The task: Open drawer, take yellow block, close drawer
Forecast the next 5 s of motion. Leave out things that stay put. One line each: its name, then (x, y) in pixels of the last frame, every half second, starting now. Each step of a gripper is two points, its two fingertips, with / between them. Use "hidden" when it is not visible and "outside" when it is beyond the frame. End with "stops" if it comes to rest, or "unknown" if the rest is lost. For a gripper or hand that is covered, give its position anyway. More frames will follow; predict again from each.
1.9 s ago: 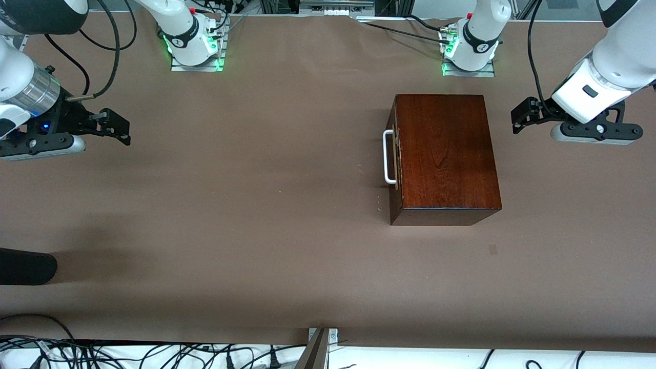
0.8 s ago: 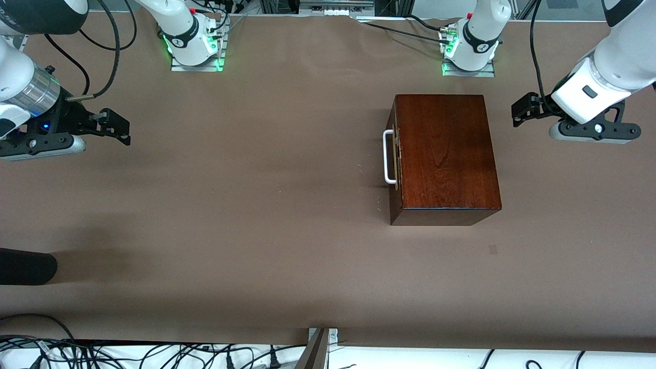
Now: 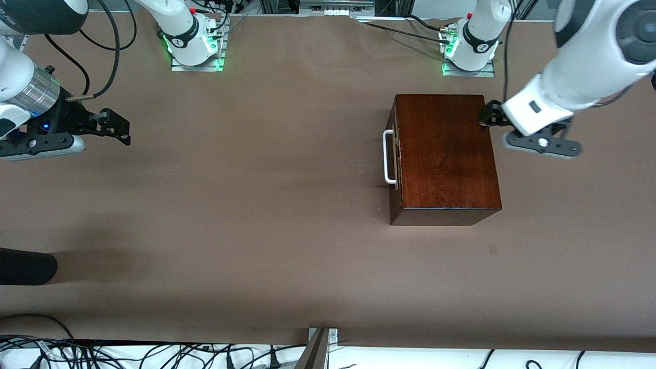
wooden drawer with white handle: (437, 157) (437, 157) (437, 157) (437, 157) (437, 157) (435, 157) (431, 157) (421, 157) (410, 157) (403, 157) (402, 157)
robot's left gripper: (482, 126)/(521, 134) (394, 117)/(431, 121) (363, 141)/(397, 144) (356, 149)/(387, 151) (360, 150)/(389, 151) (359, 158)/(387, 158) (357, 159)/(384, 159) (340, 161)/(368, 161) (335, 161)/(362, 160) (322, 160)/(350, 159) (325, 157)/(353, 155)

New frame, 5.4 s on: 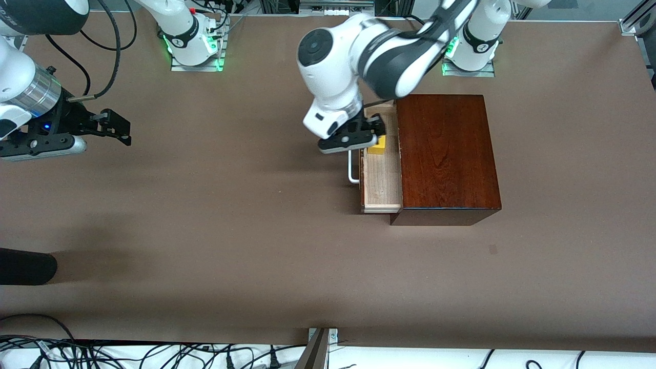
robot's left gripper: (343, 146)/(375, 141) (424, 143)/(463, 142) (509, 130)/(551, 136) (522, 128)/(561, 133) stops
robot's right gripper: (87, 147)/(128, 142) (88, 152)/(128, 148) (108, 166)/(148, 160) (191, 147)/(226, 131) (270, 128)/(292, 102) (328, 99)/(339, 71) (366, 116)/(371, 89) (373, 126)/(376, 100) (375, 138)/(377, 112) (373, 148)/(376, 123) (374, 150)/(375, 130)

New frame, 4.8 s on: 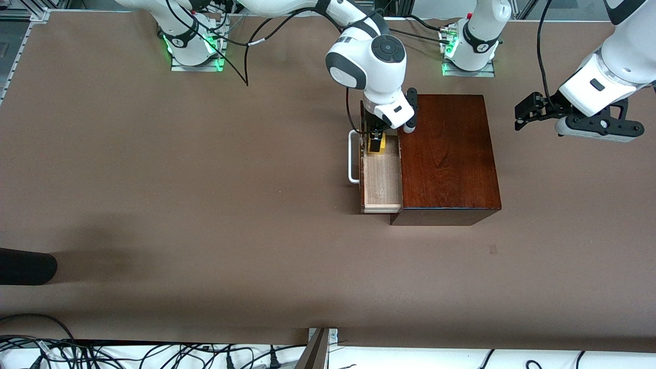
yellow block: (376, 142) (376, 141) (377, 124) (293, 148) (208, 177) (173, 185) (178, 183) (185, 181) stops
robot's left gripper: (517, 126)/(557, 132) (517, 126)/(557, 132) (517, 126)/(557, 132) (517, 126)/(557, 132) (515, 126)/(555, 132) (469, 113)/(508, 125) (401, 115)/(433, 135) (351, 113)/(377, 138) (339, 125)/(355, 152) (335, 139)/(340, 165) (337, 150)/(337, 176)
robot's right gripper: (374, 150)/(376, 126) (374, 148)/(375, 134) (377, 132)/(379, 116) (289, 157)/(302, 139) (167, 184)/(187, 170) (156, 185)/(174, 179) (168, 182)/(184, 180) (178, 180)/(193, 180) (179, 181)/(194, 181) (165, 184)/(191, 184) (137, 181)/(169, 180)

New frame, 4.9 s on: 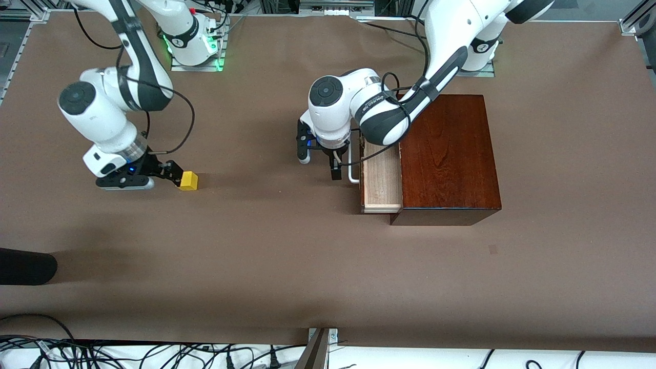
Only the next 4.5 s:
wooden drawer with white handle: (402, 157) (412, 157) (422, 157) (429, 157) (436, 157) stops
robot's left gripper: (337, 150)/(338, 176) (350, 153)/(349, 180) (366, 153)/(367, 181) (380, 157)/(382, 186) (381, 157)/(384, 186) (377, 150)/(381, 180) (435, 143)/(454, 175) (500, 143)/(533, 167) (521, 132)/(563, 135) (529, 135)/(569, 131)
robot's right gripper: (147, 185)/(177, 184) (108, 165)/(145, 165) (73, 143)/(114, 141) (67, 132)/(109, 129) (77, 133)/(117, 129) stops

